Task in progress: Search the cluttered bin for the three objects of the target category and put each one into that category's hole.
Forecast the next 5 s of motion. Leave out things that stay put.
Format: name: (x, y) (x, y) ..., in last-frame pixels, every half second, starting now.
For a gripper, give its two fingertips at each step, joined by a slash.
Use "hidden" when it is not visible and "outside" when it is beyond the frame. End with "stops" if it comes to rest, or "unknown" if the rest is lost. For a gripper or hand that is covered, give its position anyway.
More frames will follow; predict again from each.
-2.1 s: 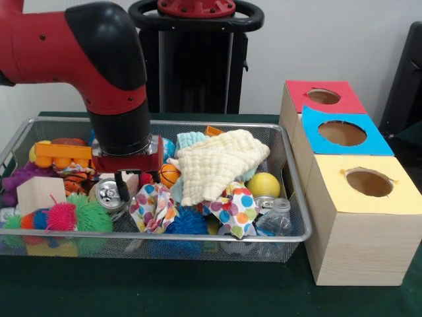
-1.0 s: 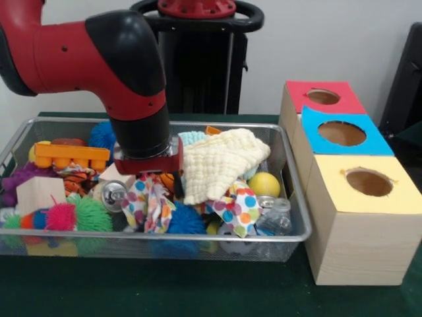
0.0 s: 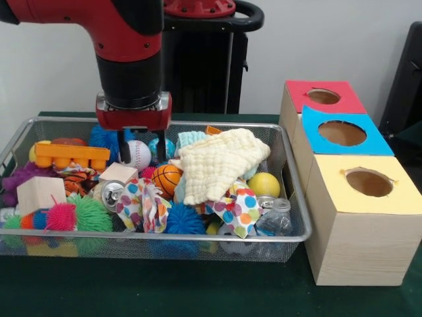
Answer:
gripper: (155, 162)/(129, 163) (141, 170)/(116, 171) (133, 177)/(109, 177) (125, 182)/(101, 181) (106, 181)/(82, 180) (103, 186)/(80, 185) (102, 185)/(79, 184) (99, 185)/(76, 183) (83, 182)/(60, 179) (75, 184)/(53, 182) (73, 191)/(65, 191)

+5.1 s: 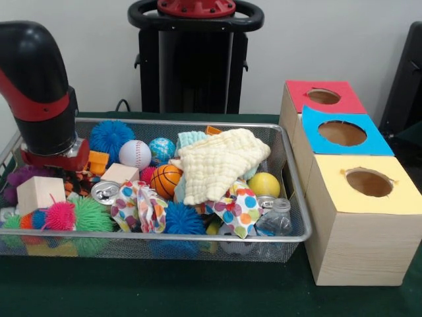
orange striped tiger plush keychain: (69, 186) (69, 184) (58, 162) (62, 142) (116, 125) (194, 105) (243, 98) (286, 88) (318, 78) (331, 78) (323, 85)
long orange toy brick: (71, 158) (74, 155) (79, 152) (82, 151) stops
purple spiky ball: (30, 184) (31, 183) (40, 181) (56, 177) (64, 176) stops
gripper: (75, 191)/(61, 190) (69, 191)/(68, 191) (66, 168)/(66, 168) (48, 143)/(47, 143) (83, 131)/(83, 131) (166, 112)/(165, 112) (222, 99)/(222, 99) (263, 93)/(263, 93) (306, 77)/(305, 77) (320, 72)/(319, 72) (317, 82)/(317, 82)

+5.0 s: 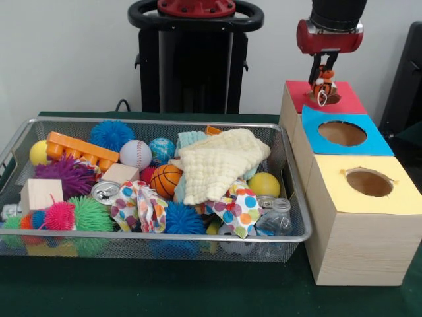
orange striped tiger plush keychain: (323, 85) (321, 87) (322, 89) (324, 91) (324, 94) (325, 95) (325, 97) (326, 99) stops
gripper: (314, 83)/(314, 83) (309, 84)/(309, 84) (313, 86)/(312, 86) (314, 89)/(314, 89) (314, 91)/(313, 91) (313, 93)/(313, 93) (314, 94)/(314, 94) (314, 98)/(314, 98) stops

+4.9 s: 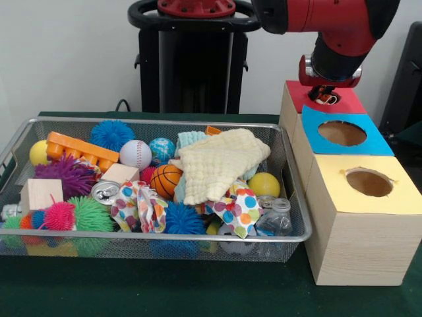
gripper: (312, 100)/(312, 100) (312, 102)/(312, 102) (310, 104)/(310, 104) (308, 108)/(308, 108) (309, 111)/(309, 111) (311, 118)/(308, 118) (319, 115)/(305, 115) (312, 115)/(312, 115) (313, 112)/(313, 112) (318, 105)/(318, 105) (321, 98)/(321, 98)

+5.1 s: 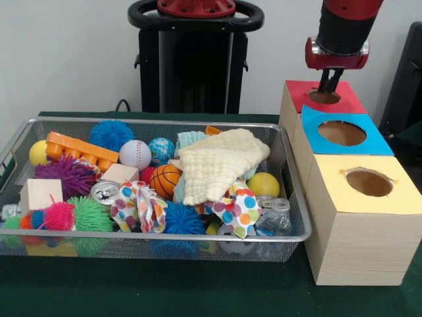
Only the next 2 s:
gripper: (321, 93)/(321, 93) (317, 72)/(317, 72) (292, 78)/(292, 78) (256, 87)/(256, 87) (235, 89)/(235, 89)

